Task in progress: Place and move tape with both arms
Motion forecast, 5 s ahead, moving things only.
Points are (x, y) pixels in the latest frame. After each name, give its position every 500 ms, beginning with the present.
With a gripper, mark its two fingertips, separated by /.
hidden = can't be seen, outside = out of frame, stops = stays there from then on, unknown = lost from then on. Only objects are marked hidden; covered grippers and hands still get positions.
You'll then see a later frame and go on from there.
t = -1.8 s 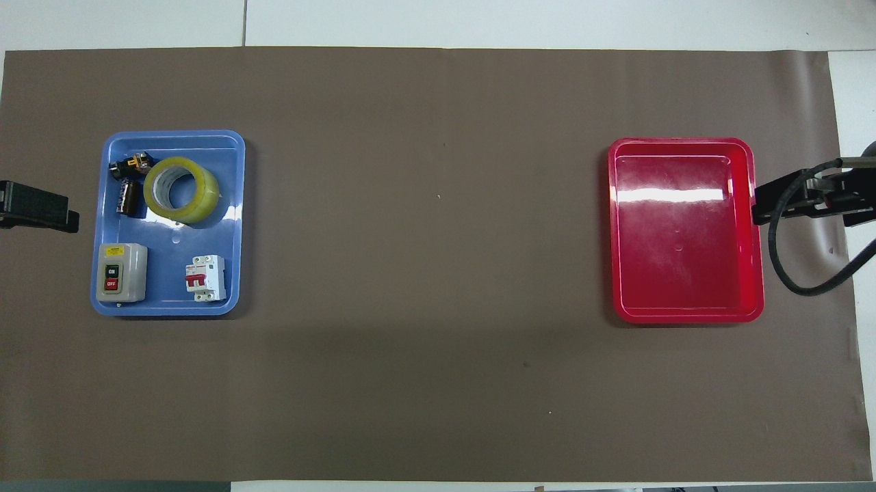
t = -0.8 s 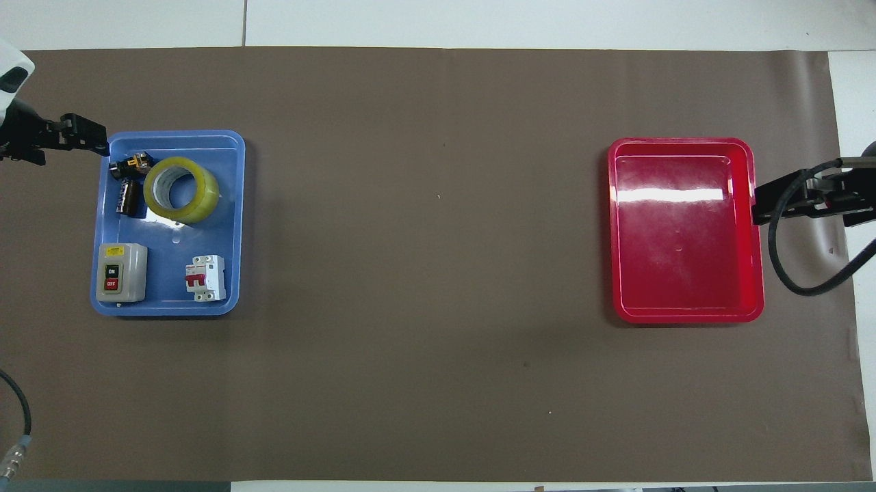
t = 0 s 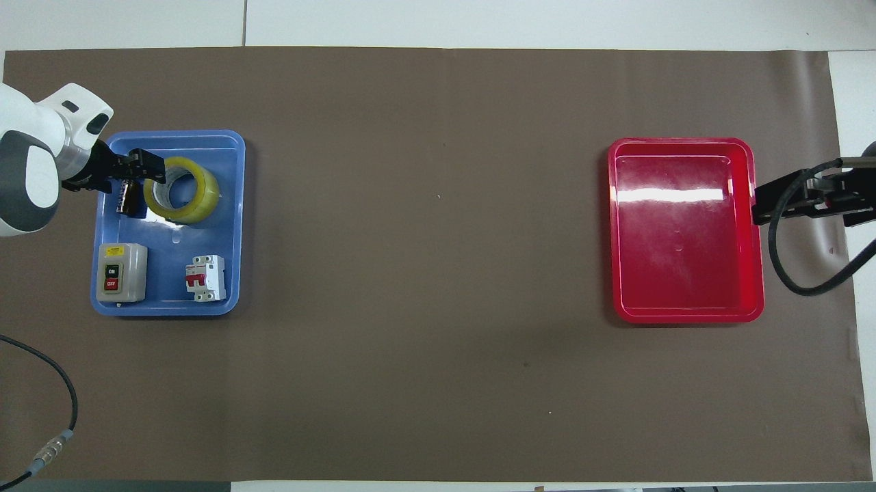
yellow tape roll: (181, 190) (181, 190) (181, 190) (183, 190) (184, 178) (286, 166) (399, 188) (429, 199) (437, 206) stops
robot's left gripper: (155, 175)/(104, 184) (170, 171)/(121, 182) (173, 181)/(125, 192) (172, 197)/(141, 204) (160, 184)/(149, 187) (242, 162)/(231, 166) (388, 199)/(377, 204) (408, 204)/(398, 208) (420, 213)/(409, 218) (408, 179)/(364, 202) (213, 137)/(154, 166)
robot's right gripper: (847, 215)/(761, 214) (847, 215)/(761, 214) (847, 215)/(761, 214) (847, 215)/(761, 214) (847, 215)/(761, 214) (847, 215)/(761, 214) (862, 215)/(776, 212) (861, 216)/(775, 213) (858, 217)/(773, 215) (828, 204)/(747, 210) (624, 172)/(562, 181)

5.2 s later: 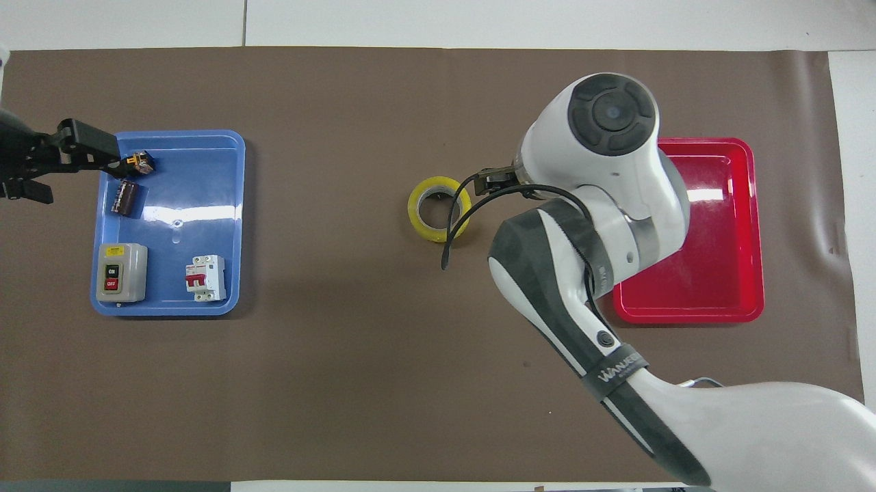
yellow tape roll: (439, 209) (439, 209) (440, 209) (445, 205) (525, 163) (636, 181) (684, 215) (683, 234) stops
robot's left gripper: (116, 166)/(46, 191) (83, 234)/(6, 246) (67, 235)/outside (71, 225)/outside (71, 224)/outside (71, 223)/outside (72, 223)/outside (76, 223)/outside (77, 223)/outside (83, 223)/(6, 228) (92, 224)/(15, 227)
robot's right gripper: (553, 181)/(497, 188) (491, 191)/(443, 196) (481, 198)/(447, 203) (477, 201)/(466, 202) (560, 164)/(548, 165) (690, 178)/(677, 181) (717, 215)/(706, 218) (709, 227)/(698, 230) (716, 220)/(689, 225) (779, 173)/(717, 171) outside/(822, 192)

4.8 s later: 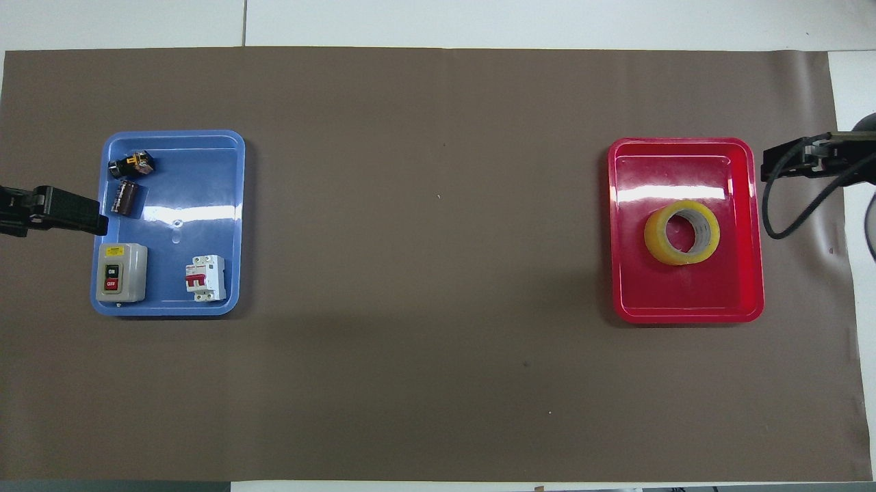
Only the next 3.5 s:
robot's right gripper: (842, 175)/(767, 172) outside/(829, 209) outside/(809, 220) outside/(808, 219) outside/(807, 219) stops

